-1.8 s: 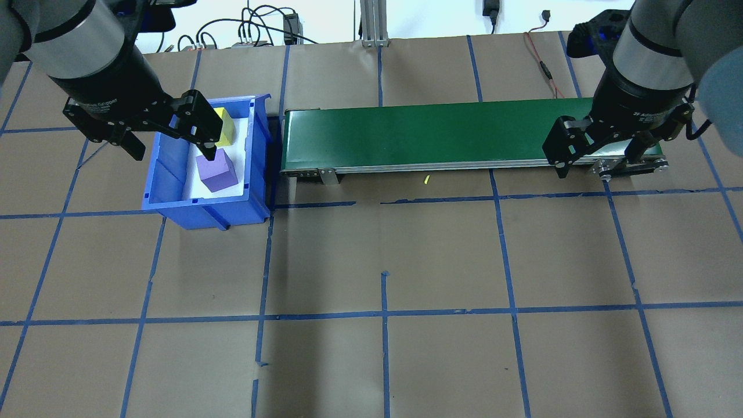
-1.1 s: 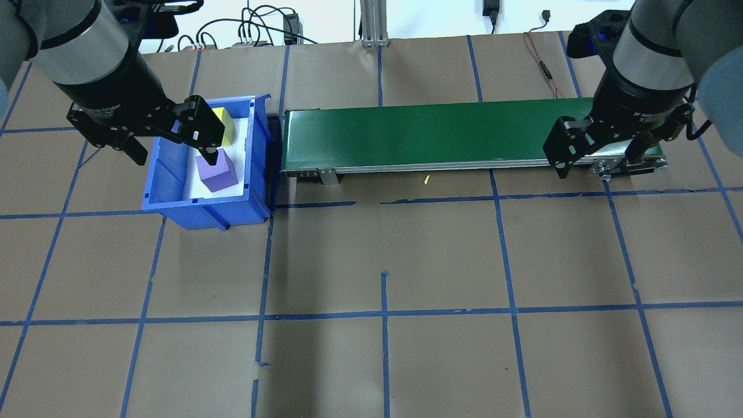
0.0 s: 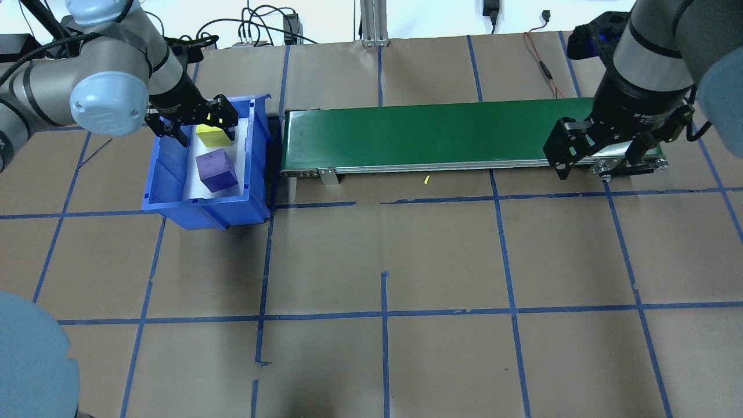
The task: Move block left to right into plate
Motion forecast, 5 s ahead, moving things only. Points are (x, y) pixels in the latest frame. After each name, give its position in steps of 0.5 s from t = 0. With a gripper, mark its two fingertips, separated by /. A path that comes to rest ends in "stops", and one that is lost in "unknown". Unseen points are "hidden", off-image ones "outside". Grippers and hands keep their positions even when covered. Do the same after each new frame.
purple cube: (217, 171) (217, 171) (217, 171) (212, 159) (197, 127) (228, 104) (287, 112) (308, 128) (321, 128) (335, 128) (349, 127)
left gripper: (186, 144)/(232, 138) (191, 162)/(236, 155) (197, 173)/(236, 168) (192, 158)/(228, 156) (175, 122)/(215, 123) (207, 98)/(247, 102) (268, 107)/(304, 110) (283, 124)/(319, 127) (255, 116)/(298, 118) (224, 107)/(273, 109) (197, 102)/(243, 101)
right gripper: (563, 178)/(632, 161) (563, 178)/(632, 161) (563, 178)/(632, 161) (563, 178)/(632, 161) (563, 180)/(630, 163) (563, 181)/(628, 165) (564, 180)/(629, 164) (563, 181)/(628, 165) (562, 184)/(624, 169) stops

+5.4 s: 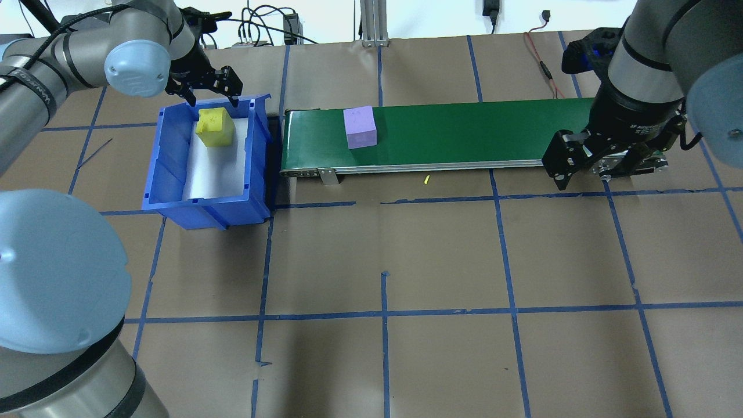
purple cube: (360, 127) (376, 126) (392, 125) (407, 125) (423, 124) (440, 124) (455, 123) (465, 122) (487, 122) (500, 121) (513, 121)
yellow cube: (215, 127) (215, 127) (215, 127) (208, 120) (208, 113) (241, 116) (294, 124) (306, 127) (319, 127) (333, 127) (346, 126)
left gripper: (193, 105)/(236, 105) (192, 113)/(232, 114) (197, 122)/(233, 126) (191, 113)/(222, 120) (187, 103)/(222, 112) (221, 105)/(256, 115) (276, 114)/(308, 123) (289, 119)/(320, 125) (280, 115)/(324, 115) (244, 102)/(299, 101) (182, 101)/(244, 101)
right gripper: (562, 188)/(620, 173) (560, 192)/(627, 177) (560, 192)/(627, 178) (560, 192)/(627, 178) (560, 193)/(627, 179) (559, 194)/(627, 180) (558, 196)/(626, 181) (558, 196)/(626, 181) (555, 187)/(620, 173) (551, 155)/(609, 142) (553, 117)/(602, 109)

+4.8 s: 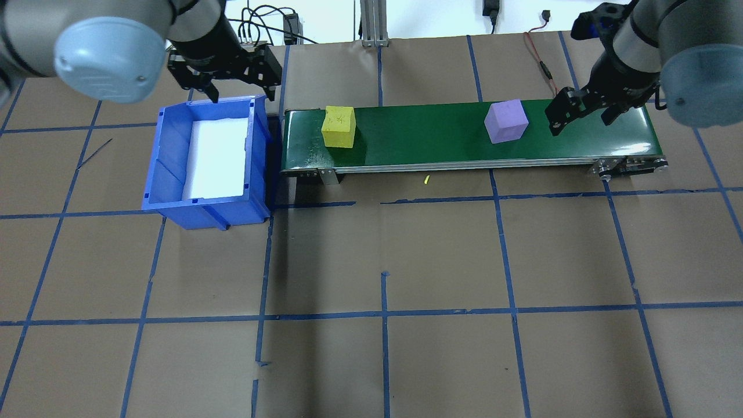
purple cube: (506, 121) (526, 121) (543, 121) (553, 121) (562, 120) (566, 129) (667, 130) hidden hidden hidden hidden
yellow cube: (339, 127) (357, 125) (375, 125) (391, 125) (404, 124) (417, 123) (435, 122) (452, 122) (467, 122) (482, 121) (498, 121)
left gripper: (215, 100)/(272, 99) (141, 107)/(209, 108) (148, 132)/(214, 133) (125, 143)/(196, 142) (123, 145)/(195, 144) (123, 145)/(195, 144) (121, 146)/(192, 146) (117, 148)/(188, 148) stops
right gripper: (554, 134)/(607, 122) (549, 99)/(592, 96) (533, 111)/(572, 112) (533, 114)/(573, 113) (540, 111)/(580, 110) (545, 125)/(587, 118) (646, 129)/(688, 113) outside outside outside outside

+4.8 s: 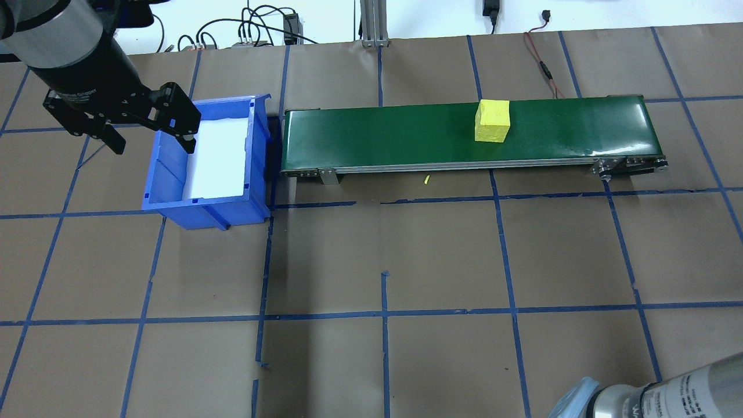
yellow cube: (492, 121) (508, 120) (524, 119) (539, 118) (554, 118) (576, 118) (613, 110) hidden hidden hidden hidden
right gripper: outside outside (582, 89)/(625, 93) (557, 96)/(597, 105) (546, 107)/(585, 116) (559, 117)/(599, 113) (600, 108)/(636, 95) outside outside outside outside

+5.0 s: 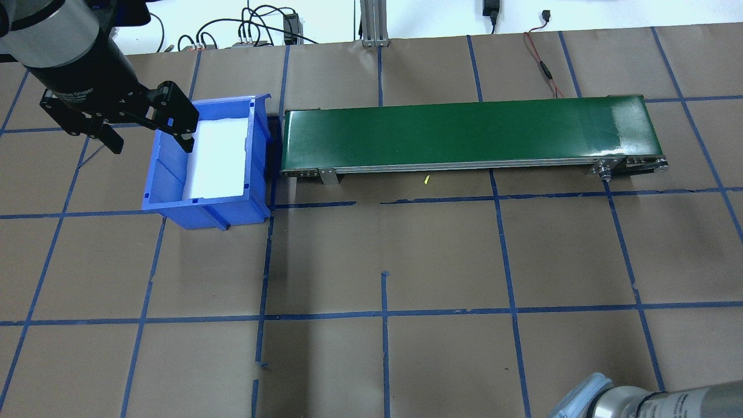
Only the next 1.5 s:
right gripper: outside (613, 123)/(672, 110) (526, 106)/(588, 100) (490, 112)/(552, 109)

